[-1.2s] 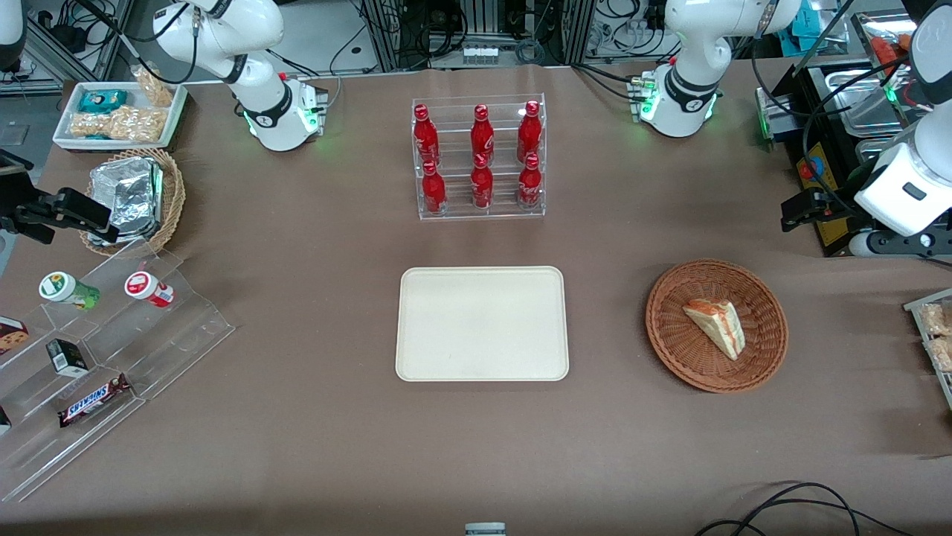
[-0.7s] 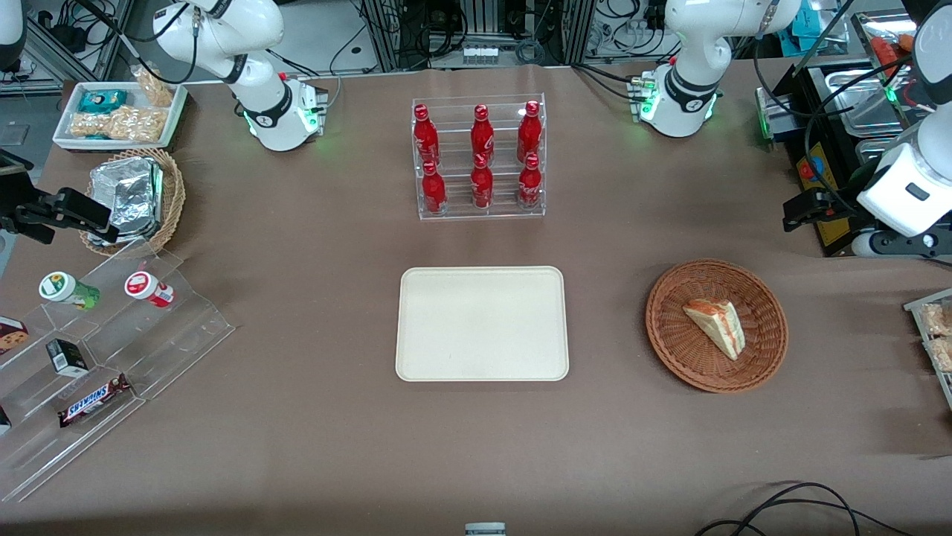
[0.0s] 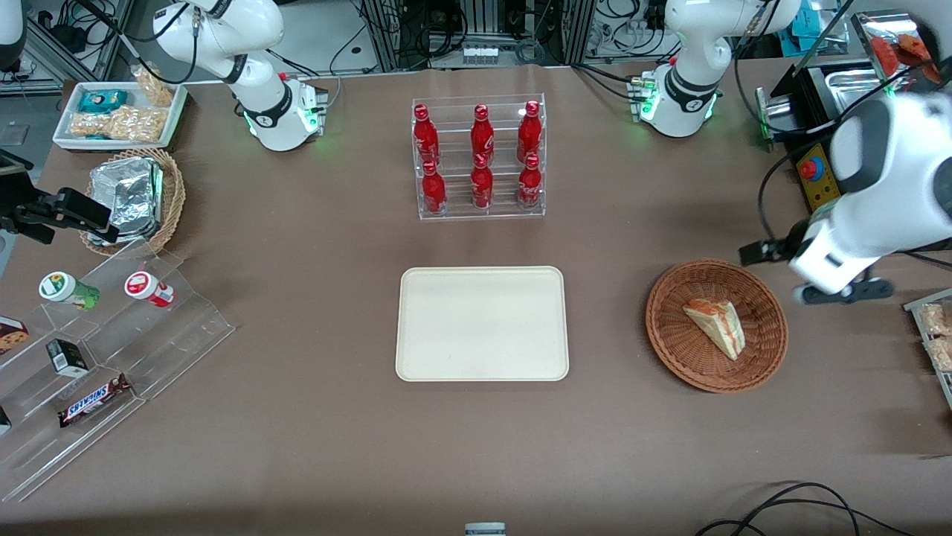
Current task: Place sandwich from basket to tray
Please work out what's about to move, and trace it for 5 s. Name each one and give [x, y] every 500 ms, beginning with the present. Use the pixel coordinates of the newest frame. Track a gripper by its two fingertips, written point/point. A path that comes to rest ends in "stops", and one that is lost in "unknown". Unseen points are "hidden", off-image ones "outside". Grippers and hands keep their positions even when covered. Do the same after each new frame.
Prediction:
triangular sandwich: [717, 326] [717, 326] [717, 326] [710, 316] [636, 331] [535, 337] [494, 330] [482, 325] stops
gripper: [745, 260]/[795, 255] [715, 304]/[752, 288] [708, 333]/[727, 302] [721, 304]/[731, 292] [639, 320]/[646, 317] [533, 331]/[539, 330] [484, 305]/[490, 305] [481, 307]/[490, 307] [479, 301]/[521, 296] [582, 294]/[628, 275] [667, 270]/[715, 255]

